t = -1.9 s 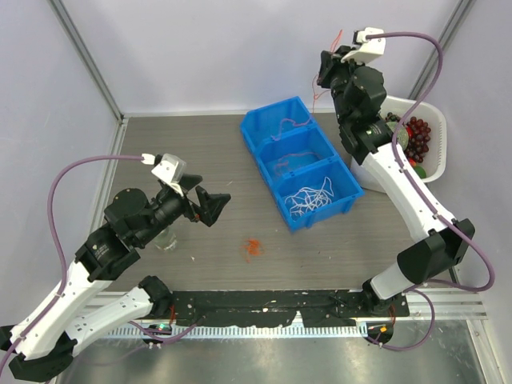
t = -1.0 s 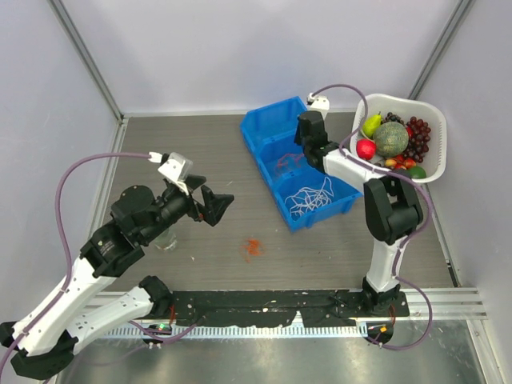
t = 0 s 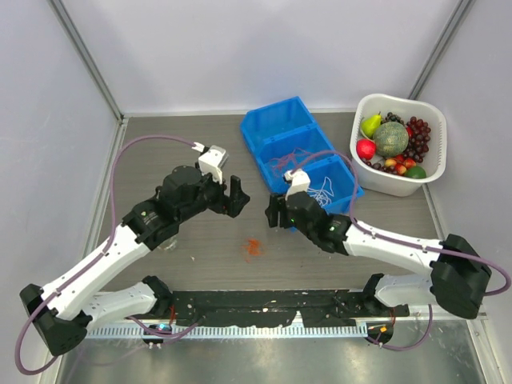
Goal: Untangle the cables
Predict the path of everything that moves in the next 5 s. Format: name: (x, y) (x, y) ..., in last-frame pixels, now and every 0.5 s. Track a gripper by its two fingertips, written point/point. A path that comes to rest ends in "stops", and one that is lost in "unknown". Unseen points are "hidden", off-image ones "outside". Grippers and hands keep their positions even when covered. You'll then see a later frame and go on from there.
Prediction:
thin orange cable: (254, 247) (254, 247) (254, 247) (254, 247) (254, 244) (256, 242) (257, 239) (256, 237) (258, 239) (259, 237) (260, 226)
robot's left gripper: (227, 187)/(249, 197) (231, 221)/(248, 223) (245, 232)/(257, 232) (249, 238)/(257, 237) (255, 228)/(255, 228) (247, 225)/(258, 226) (247, 245)/(255, 248) (249, 243)/(250, 243) (243, 237)/(252, 241) (247, 238)/(249, 240) (249, 228)/(249, 228)
robot's right gripper: (267, 211)/(285, 207) (272, 225)/(286, 223) (267, 238)/(277, 235) (264, 242)/(274, 239) (261, 246)/(273, 241) (268, 239)/(276, 236) (275, 237)/(282, 234) (278, 240)/(285, 237) (278, 241)/(285, 239) (278, 241)/(285, 239) (270, 243)/(281, 239)

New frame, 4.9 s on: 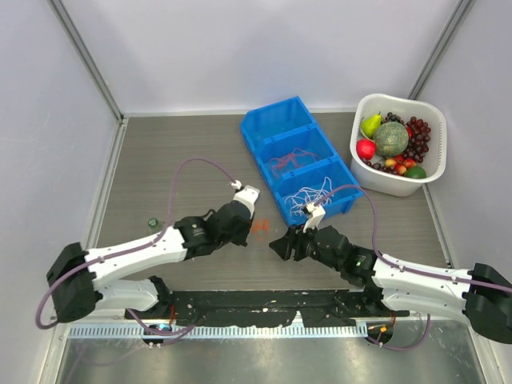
thin orange cable: (260, 227) (260, 214) (258, 214) (258, 214) (248, 212) (235, 196) (251, 208) (274, 227) (247, 250) (263, 219) (259, 191)
robot's left gripper: (248, 230)/(248, 230) (250, 219)/(250, 220) (248, 220)/(248, 220) (249, 220)/(249, 221) (233, 208)/(233, 208) (210, 190)/(210, 190) (216, 208)/(226, 212) (234, 205)/(255, 221) (275, 207)/(281, 215) (276, 211)/(277, 212) (271, 206)/(274, 208)
robot's right gripper: (271, 244)/(282, 240) (260, 234)/(271, 228) (261, 218)/(270, 216) (258, 218)/(262, 218) (269, 216)/(269, 216) (272, 212)/(272, 212) (278, 190)/(279, 190) (269, 192)/(269, 192) (267, 191)/(267, 191) (250, 156)/(250, 156) (248, 135)/(248, 135)

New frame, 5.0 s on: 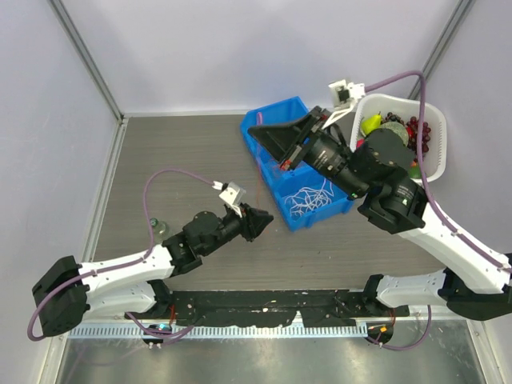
thin orange cable: (258, 188) (250, 178) (250, 164) (255, 159) (253, 154) (284, 131) (272, 127) (274, 113) (298, 137) (291, 157) (287, 160)
robot's left gripper: (268, 212)/(272, 215) (252, 210)/(263, 217) (246, 219)/(251, 220) (236, 223)/(247, 225) (233, 224)/(252, 235) (219, 227)/(239, 235) (225, 216)/(243, 231) (223, 218)/(240, 234) stops
robot's right gripper: (250, 129)/(250, 128) (256, 119)/(256, 119) (251, 103)/(252, 103) (294, 66)/(294, 65) (278, 54)/(278, 54) (315, 19)/(315, 19) (291, 9)/(291, 9) outside (315, 65)/(316, 65) (312, 131)/(312, 131) (299, 144)/(306, 145)

